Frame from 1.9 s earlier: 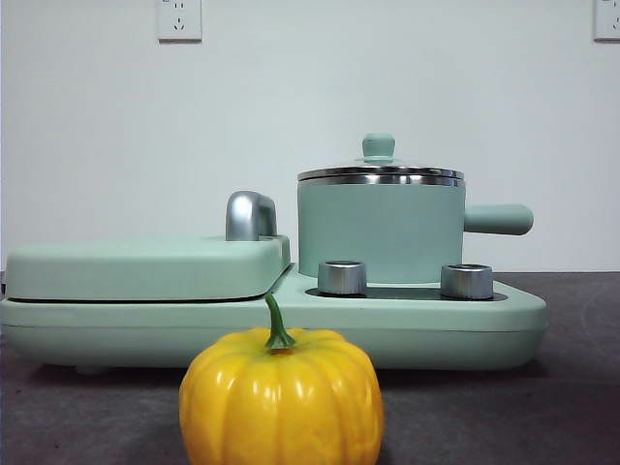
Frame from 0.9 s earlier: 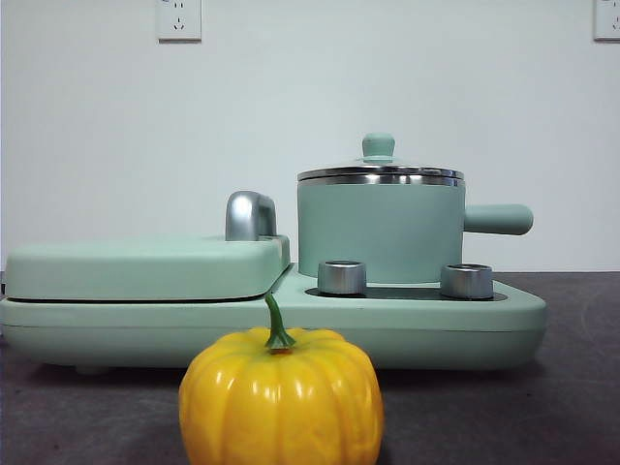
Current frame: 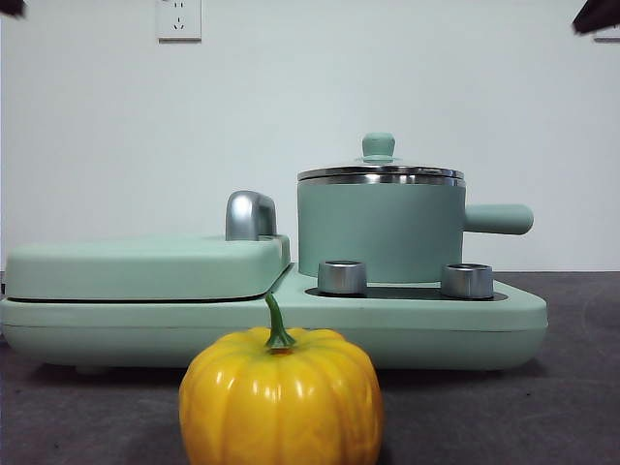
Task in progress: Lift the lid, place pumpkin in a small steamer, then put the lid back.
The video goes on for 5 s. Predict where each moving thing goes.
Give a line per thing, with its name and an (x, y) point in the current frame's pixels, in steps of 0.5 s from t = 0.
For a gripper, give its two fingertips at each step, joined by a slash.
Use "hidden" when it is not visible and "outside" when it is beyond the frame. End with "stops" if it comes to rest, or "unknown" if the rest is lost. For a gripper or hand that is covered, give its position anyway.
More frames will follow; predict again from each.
left gripper: (23, 10)/(20, 15) (121, 43)/(117, 49) (163, 60)/(157, 68) (172, 59)/(150, 71) (221, 52)/(199, 66) (307, 75)/(282, 88) (379, 100)/(352, 112) (401, 130)/(373, 141) (403, 139)/(374, 148) (401, 140)/(379, 148) (400, 139)/(380, 148)
right gripper: (573, 26)/(577, 32) (509, 62)/(513, 68) (468, 69)/(474, 76) (463, 73)/(494, 79) (465, 49)/(500, 62) (470, 51)/(507, 63) (474, 53)/(512, 64) stops

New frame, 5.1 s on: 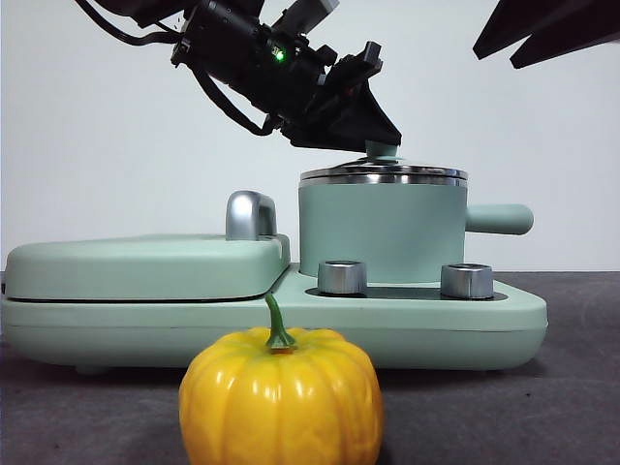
glass lid with green knob: (384, 165) (374, 124) (320, 80) (194, 80) (120, 90) (118, 85) stops
yellow toy pumpkin: (281, 399) (281, 399) (281, 399) (281, 399) (281, 399) (281, 399) (281, 399) (281, 399) (283, 390) (345, 237) (419, 92)
left gripper: (400, 139)/(380, 148) (390, 93)/(370, 104) (339, 44)/(321, 54) (222, 47)/(206, 58) (151, 61)/(135, 71) (149, 55)/(132, 66) stops
right gripper: (477, 53)/(513, 64) (477, 53)/(513, 64) (477, 53)/(513, 64) (461, 53)/(495, 63) (400, 31)/(428, 50) (307, 184)/(339, 185) (284, 338)/(313, 308) (274, 414)/(306, 371) (274, 424)/(307, 385) (318, 223)/(390, 214) (380, 58)/(467, 61)

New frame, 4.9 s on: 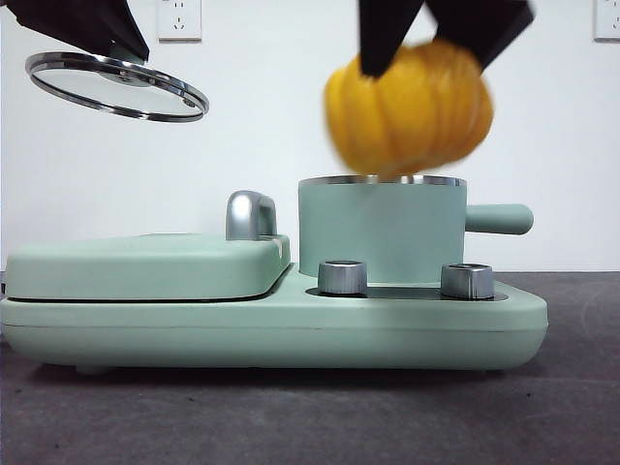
glass lid with green knob: (117, 85) (117, 85) (117, 85) (117, 85) (117, 85) (117, 85) (117, 85) (117, 85) (117, 85) (122, 84) (158, 71)
yellow toy pumpkin: (409, 109) (456, 27) (418, 75) (390, 131) (382, 171) hidden hidden hidden hidden hidden hidden
left gripper: (147, 55)/(131, 66) (147, 55)/(131, 66) (147, 55)/(131, 66) (147, 55)/(131, 66) (147, 55)/(131, 66) (147, 55)/(131, 66) (147, 55)/(131, 66) (147, 55)/(131, 66) (147, 55)/(131, 66) (151, 54)/(135, 65) (184, 39)/(167, 50)
right gripper: (372, 74)/(459, 78) (411, 1)/(498, 1) (381, 55)/(456, 57) (358, 117)/(423, 119) (349, 187)/(409, 187) (343, 229)/(400, 229) (337, 233)/(398, 233) (332, 160)/(387, 165) (345, 95)/(395, 104) (412, 92)/(468, 100) (508, 81)/(567, 89)

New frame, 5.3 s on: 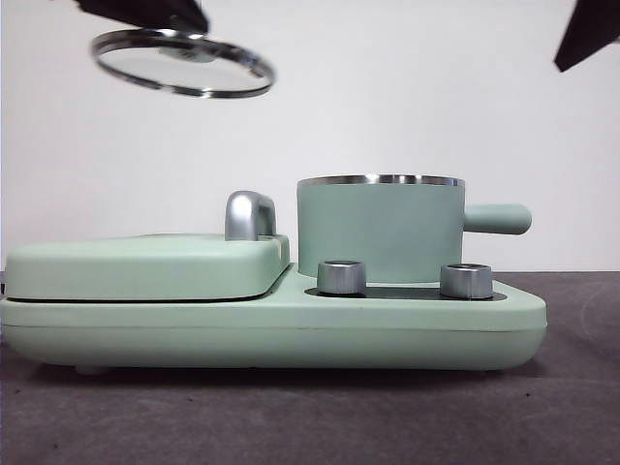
glass lid with green knob: (184, 62) (277, 58) (347, 93) (372, 156) (380, 152) (384, 156) (383, 165) stops
left gripper: (207, 28)/(191, 39) (294, 21)/(275, 33) (361, 57)/(342, 69) (384, 123)/(366, 134) (392, 119)/(374, 131) (397, 125)/(378, 136) (398, 138)/(379, 147) (399, 139)/(379, 147) (399, 139)/(380, 147) (399, 139)/(379, 147) (376, 120)/(349, 133)
right gripper: (560, 69)/(618, 78) (614, 76)/(618, 85) outside outside outside outside outside outside outside outside outside

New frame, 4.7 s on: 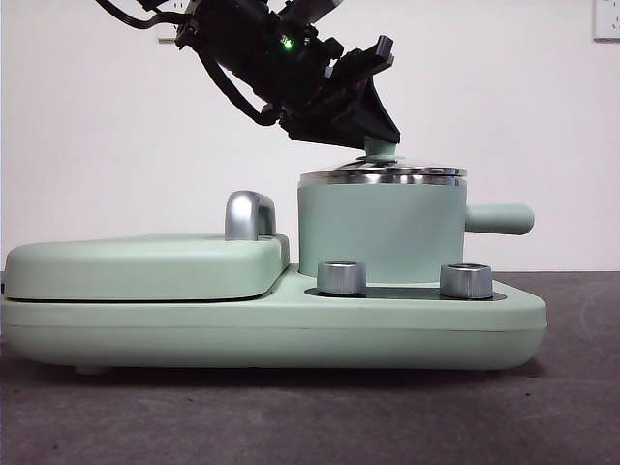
left gripper: (399, 139)/(378, 147) (362, 108)/(331, 125) (303, 91)/(265, 113) (162, 118)/(117, 142) (40, 124)/(1, 150) outside outside outside outside outside outside
right gripper: outside outside outside outside (556, 130)/(618, 133) (563, 130)/(618, 135) (559, 126)/(618, 131) (558, 124)/(618, 129) (558, 123)/(618, 128) (586, 111)/(618, 116) (618, 97)/(618, 103)

